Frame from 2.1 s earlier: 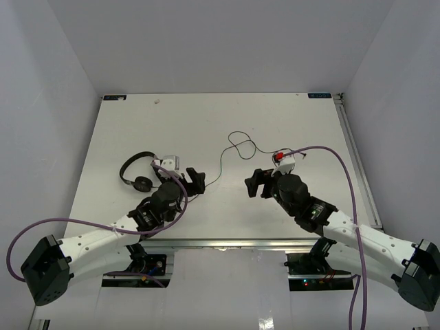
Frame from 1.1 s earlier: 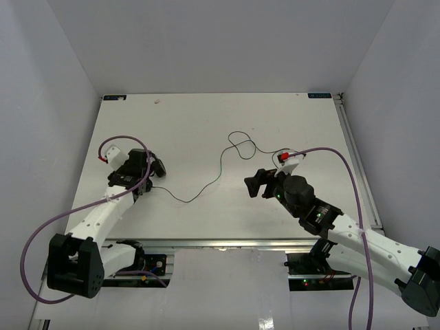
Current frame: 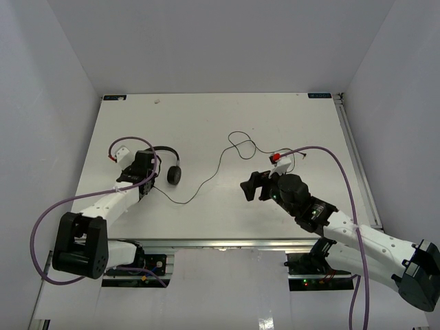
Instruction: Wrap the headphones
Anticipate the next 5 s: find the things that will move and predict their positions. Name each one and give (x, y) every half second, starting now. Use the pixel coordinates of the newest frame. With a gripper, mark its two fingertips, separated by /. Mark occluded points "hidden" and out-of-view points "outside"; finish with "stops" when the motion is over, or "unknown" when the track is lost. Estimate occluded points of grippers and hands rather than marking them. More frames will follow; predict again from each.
black wired headphones: (159, 166) (180, 171) (208, 177) (222, 182) (222, 187) (217, 195) (221, 199) (229, 199) (230, 197) (236, 193) (240, 201)
robot's left gripper: (142, 178)/(145, 175) (168, 178)/(173, 176) (192, 173)/(196, 173) (203, 179)/(206, 180) (209, 178)/(209, 179) (211, 186)/(209, 188) (215, 192)/(214, 194) (218, 194)/(217, 195) (218, 176)/(223, 179) (187, 152)/(205, 154) (198, 161)/(216, 168)
robot's right gripper: (241, 183)/(260, 178) (238, 186)/(257, 178) (236, 185)/(253, 175) (247, 197)/(257, 177) (250, 203)/(256, 182) (235, 191)/(239, 172) (228, 177)/(232, 158) (218, 171)/(218, 169) (225, 168)/(226, 166) (245, 178)/(247, 177) (251, 187)/(253, 186)

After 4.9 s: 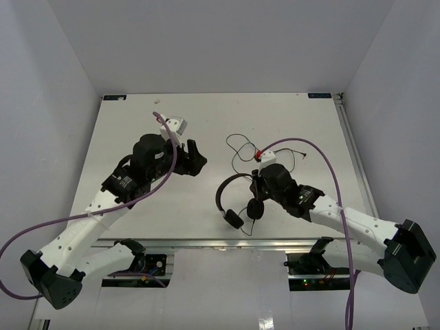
black wired headphones: (240, 201) (240, 201) (240, 201) (238, 199) (244, 198) (237, 188) (215, 167) (213, 157) (211, 159) (210, 163) (210, 169)
robot's left gripper: (189, 155)/(206, 160) (220, 171)/(236, 183) (224, 169)/(236, 180) (229, 168)/(238, 176) (231, 175)/(232, 176) (215, 172)/(217, 173) (187, 159)/(189, 159) (183, 149)/(185, 149) (183, 152)/(185, 152) (184, 154)/(186, 154) (185, 157)/(186, 157)
robot's right gripper: (251, 187)/(253, 186) (252, 189)/(254, 188) (252, 187)/(254, 186) (251, 187)/(253, 187) (251, 187)/(254, 186) (242, 180)/(258, 175) (244, 174)/(260, 165) (239, 188)/(251, 171) (235, 192)/(245, 174) (240, 187)/(252, 169) (245, 182)/(258, 163)

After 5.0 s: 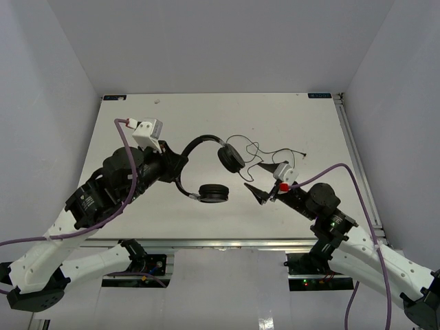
black wired headphones: (210, 169) (207, 167) (210, 167) (209, 172) (209, 185) (210, 203) (216, 219) (217, 217) (214, 199) (204, 179) (218, 195)
robot's left gripper: (185, 157)/(187, 157) (181, 157)/(183, 157) (184, 156)/(186, 156) (185, 158)/(187, 158) (191, 166)/(193, 166) (198, 180)/(199, 180) (212, 193)/(213, 194) (209, 194)/(210, 195) (199, 190)/(200, 190) (185, 168)/(186, 168) (204, 172)/(205, 173)
robot's right gripper: (244, 182)/(257, 164) (244, 186)/(256, 166) (240, 193)/(250, 173) (235, 188)/(242, 172) (233, 185)/(234, 184) (230, 188)/(230, 188) (229, 176)/(229, 176) (243, 151)/(243, 151) (246, 149)/(246, 149) (245, 168)/(245, 168) (228, 175)/(228, 175)

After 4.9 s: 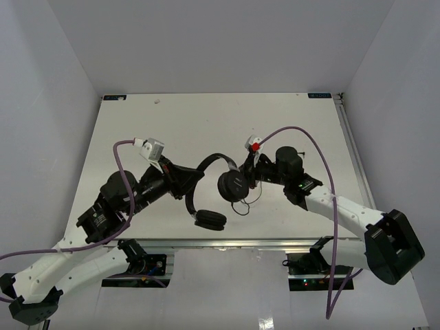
black wired headphones: (217, 192) (223, 215) (219, 217) (216, 209) (209, 192) (205, 178) (207, 170) (204, 167) (203, 169) (208, 173) (211, 193)
robot's left gripper: (202, 171)/(204, 172) (219, 190)/(220, 191) (207, 198)/(208, 199) (195, 195)/(196, 195) (183, 185)/(184, 185) (180, 176)/(181, 176) (182, 166)/(184, 165) (179, 167)/(180, 167) (178, 168)/(179, 168) (185, 171)/(186, 171) (191, 181)/(193, 181)
robot's right gripper: (229, 174)/(229, 174) (220, 164)/(220, 164) (241, 140)/(241, 140) (246, 139)/(246, 139) (235, 157)/(235, 157) (222, 195)/(222, 195) (211, 209)/(211, 209) (214, 207)/(214, 207) (215, 208)/(215, 208) (217, 209)/(217, 209) (227, 194)/(227, 194)

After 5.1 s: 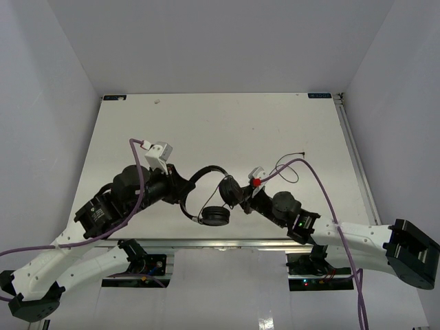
black wired headphones: (211, 196) (211, 203) (211, 197) (208, 188) (207, 182) (204, 176) (204, 170) (203, 163) stops
robot's left gripper: (194, 184)/(195, 185) (195, 189)/(196, 190) (193, 183)/(194, 184) (182, 175)/(183, 176) (181, 173)/(182, 174) (180, 172)/(182, 172) (178, 168)/(180, 168) (176, 164)/(177, 164) stops
robot's right gripper: (230, 190)/(230, 190) (241, 169)/(241, 169) (236, 167)/(236, 167) (226, 174)/(226, 174) (215, 182)/(215, 182) (207, 188)/(207, 188) (205, 205)/(205, 205) (205, 211)/(205, 211) (207, 209)/(207, 208) stops

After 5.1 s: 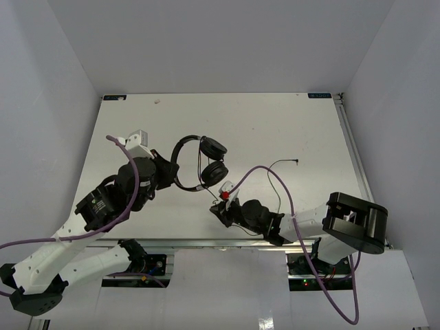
black wired headphones: (199, 164) (203, 174) (212, 190) (213, 194) (211, 190) (210, 185) (208, 182) (207, 179) (205, 177) (204, 173) (204, 169)
robot's left gripper: (176, 165)/(177, 165) (177, 170)/(179, 169) (191, 183)/(192, 184) (192, 180)/(193, 181) (191, 178)/(193, 178) (184, 174)/(185, 175) (183, 176)/(185, 176) (182, 174)/(183, 174) (179, 174)/(180, 174) (177, 172)/(178, 172) (176, 170)/(177, 169)
robot's right gripper: (209, 208)/(210, 207) (215, 202)/(215, 202) (238, 174)/(238, 174) (239, 154)/(239, 154) (235, 164)/(235, 164) (227, 172)/(227, 172) (213, 184)/(213, 184) (214, 196)/(214, 196) (209, 194)/(209, 194) (205, 194)/(205, 194) (206, 202)/(206, 202)

